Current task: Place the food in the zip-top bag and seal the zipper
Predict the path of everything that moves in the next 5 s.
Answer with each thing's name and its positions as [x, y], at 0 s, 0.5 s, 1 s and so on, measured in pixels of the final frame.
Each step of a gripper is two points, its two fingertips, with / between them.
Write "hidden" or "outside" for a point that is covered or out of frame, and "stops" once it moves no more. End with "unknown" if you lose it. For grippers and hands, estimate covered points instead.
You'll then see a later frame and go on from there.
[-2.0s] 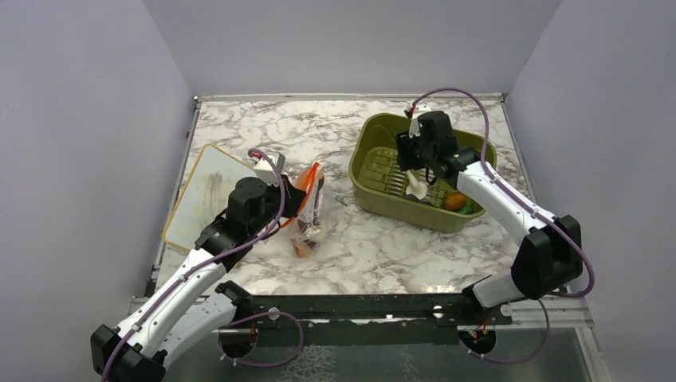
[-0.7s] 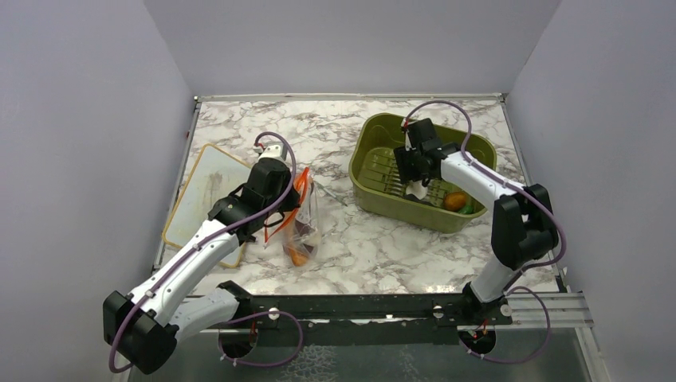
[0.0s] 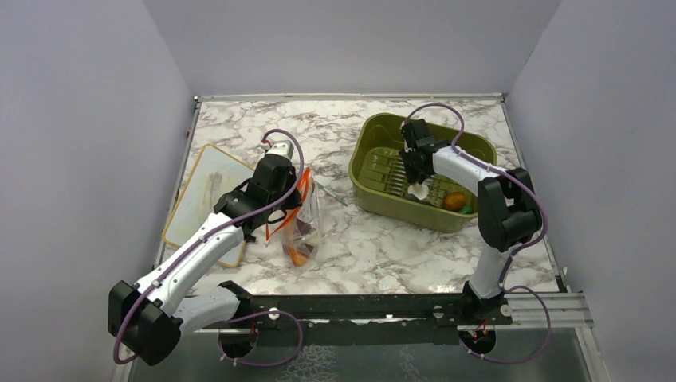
clear zip-top bag with orange zipper: [299, 217] [297, 218] [303, 220] [309, 222] [314, 223] stops
white toy mushroom: [418, 188] [419, 179] [394, 179] [368, 178] [346, 179] [338, 189] [330, 201] [323, 217] stops
robot's left gripper: [298, 194]/[298, 194] [295, 187]/[295, 187] [296, 183]/[296, 183] [314, 184]/[314, 184] [321, 182]/[321, 182] [323, 179]/[323, 179] [321, 179]/[322, 179] [321, 180]/[321, 180] [318, 181]/[318, 181] stops
robot's right gripper: [413, 180]/[417, 179] [414, 168]/[418, 167] [405, 126]/[409, 125] [379, 145]/[381, 143] [336, 173]/[338, 171] [322, 186]/[324, 183] [322, 195]/[326, 190] [328, 198]/[336, 186] [355, 192]/[369, 175] [379, 200]/[394, 186] [392, 197]/[398, 192]

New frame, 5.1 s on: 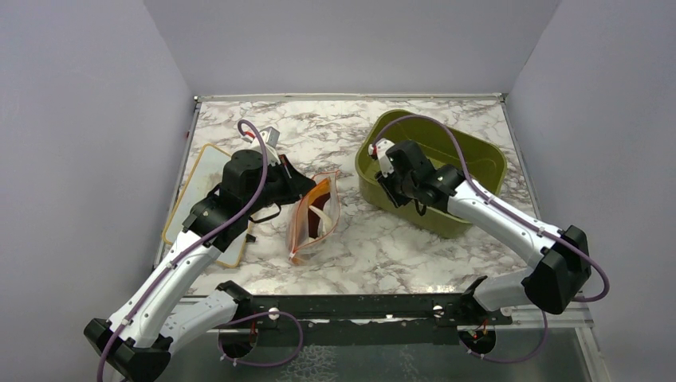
clear zip-top bag with orange zipper: [316, 218] [313, 218] [310, 217] [307, 217] [304, 217] [299, 220] [297, 222] [297, 221] [298, 221] [299, 220] [303, 218]
white toy mushroom: [322, 219] [319, 219] [316, 218] [312, 217] stops
grey toy fish: hidden hidden hidden hidden [394, 191] [394, 191] [394, 191] [394, 191] [398, 176] [407, 143] [409, 115]
robot's left gripper: [315, 182]/[315, 182] [313, 182]/[314, 182] [312, 183]/[312, 183] [312, 184]/[312, 184] [305, 180]/[306, 180] [301, 193]/[301, 193] [299, 194]/[299, 194] [302, 192]/[302, 192] [303, 190]/[303, 190] [303, 191]/[303, 191] [305, 177]/[306, 177]
robot's right gripper: [391, 196]/[397, 191] [380, 178]/[385, 177] [371, 157]/[376, 157] [379, 148]/[389, 152] [368, 143]/[391, 148] [409, 131]/[427, 134] [398, 171]/[414, 175] [390, 185]/[403, 189] [396, 182]/[397, 182] [413, 143]/[415, 143] [417, 114]/[419, 114]

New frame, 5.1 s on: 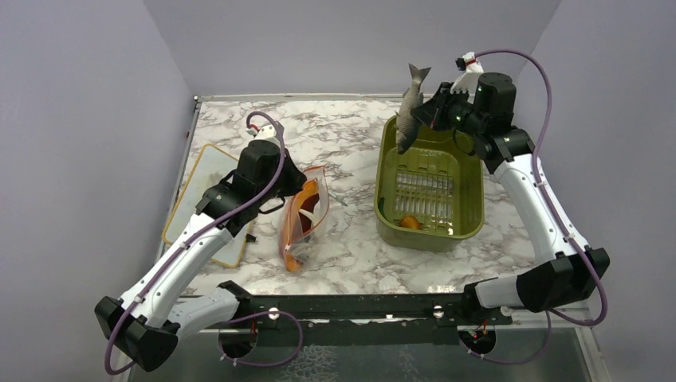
clear zip-top bag with orange zipper: [304, 217] [307, 208] [310, 213] [315, 216] [314, 216] [313, 207] [312, 200] [310, 203] [311, 207] stops
grey toy fish: [410, 110] [358, 133] [346, 141] [326, 157] [328, 157] [327, 170] [325, 181] [322, 185] [318, 193] [317, 201] [316, 208]
robot's left gripper: [304, 176]/[305, 176] [307, 175]/[307, 175] [312, 175]/[312, 175] [318, 172]/[319, 172] [316, 172]/[316, 172] [316, 167]/[317, 167] [312, 160]/[312, 160] [310, 163]/[310, 163] stops
robot's right gripper: [413, 111]/[415, 111] [362, 139]/[364, 139] [353, 146]/[354, 145] [332, 161]/[333, 160] [332, 160]/[334, 160] [336, 171]/[337, 170] [329, 184]/[330, 184] [324, 192]/[326, 191] [321, 196]/[323, 196] [322, 206]/[324, 206] [317, 211]/[319, 211]

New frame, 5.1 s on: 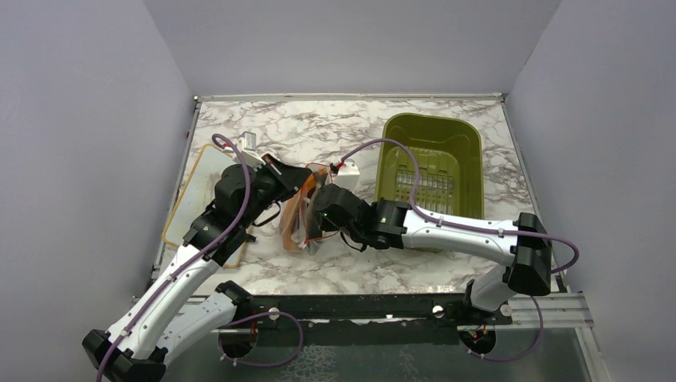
olive green plastic bin: [429, 181] [429, 181] [429, 181] [431, 180] [434, 177] [438, 174] [442, 171] [443, 177] stops
round orange toy food: hidden hidden hidden [408, 219] [405, 210] [401, 201] [398, 191] stops
robot's right gripper: [317, 212]/[319, 212] [311, 212]/[328, 208] [353, 208]/[372, 194] [381, 219]/[399, 206] [379, 215]/[384, 212] [362, 176]/[366, 176] [371, 160]/[374, 162] [375, 154]/[380, 158] [371, 133]/[386, 150] [394, 131]/[409, 144] [405, 162]/[421, 177]

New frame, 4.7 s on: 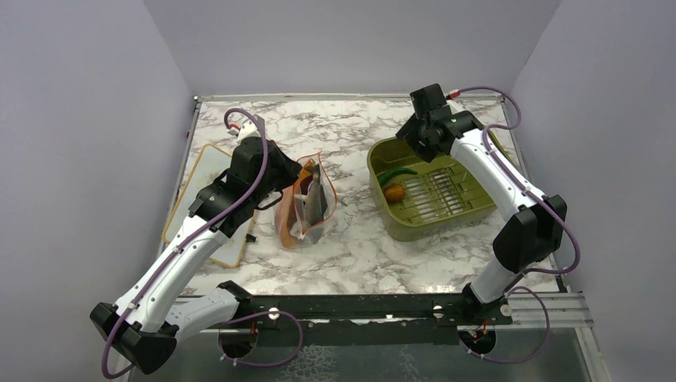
clear zip-top bag with orange zipper: [305, 203] [303, 202] [301, 202] [301, 203] [299, 203] [298, 214] [298, 223] [299, 225] [301, 227] [300, 227] [305, 224]
white toy mushroom: [299, 215] [297, 214] [295, 215] [295, 215] [294, 215] [292, 228] [290, 238] [290, 242] stops
grey toy fish: [314, 204] [312, 203] [310, 203] [309, 204] [308, 204] [306, 214] [307, 222] [311, 226] stops
round orange toy food: [394, 193] [394, 193] [394, 193] [394, 192] [399, 190] [418, 183] [423, 173] [387, 186] [345, 201] [321, 213] [314, 215]
robot's left gripper: [299, 165]/[299, 165] [296, 166]/[296, 165] [293, 166]/[293, 166] [292, 166]/[293, 166] [290, 167]/[290, 167] [289, 177]/[289, 177] [293, 190]/[293, 190] [302, 192]/[303, 192] [303, 195]/[304, 195] [309, 191]/[309, 191] [307, 190]/[307, 190]
robot's right gripper: [401, 139]/[417, 153] [402, 170]/[418, 186] [395, 183]/[411, 199] [390, 187]/[402, 200] [397, 186]/[408, 197] [417, 173]/[430, 183] [422, 169]/[436, 173] [394, 172]/[405, 173] [341, 202]/[350, 197] [315, 219]/[326, 211] [308, 221]/[320, 212]

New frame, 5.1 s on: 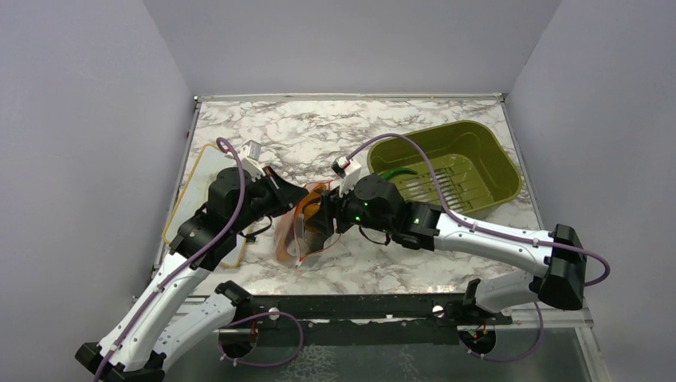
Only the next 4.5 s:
robot's right gripper: [308, 220]/[321, 211] [307, 222]/[322, 213] [304, 224]/[320, 212] [316, 210]/[332, 198] [367, 164]/[382, 163] [392, 160]/[407, 167] [403, 169]/[414, 181] [396, 166]/[400, 173] [389, 169]/[392, 177] [386, 171]/[390, 180]

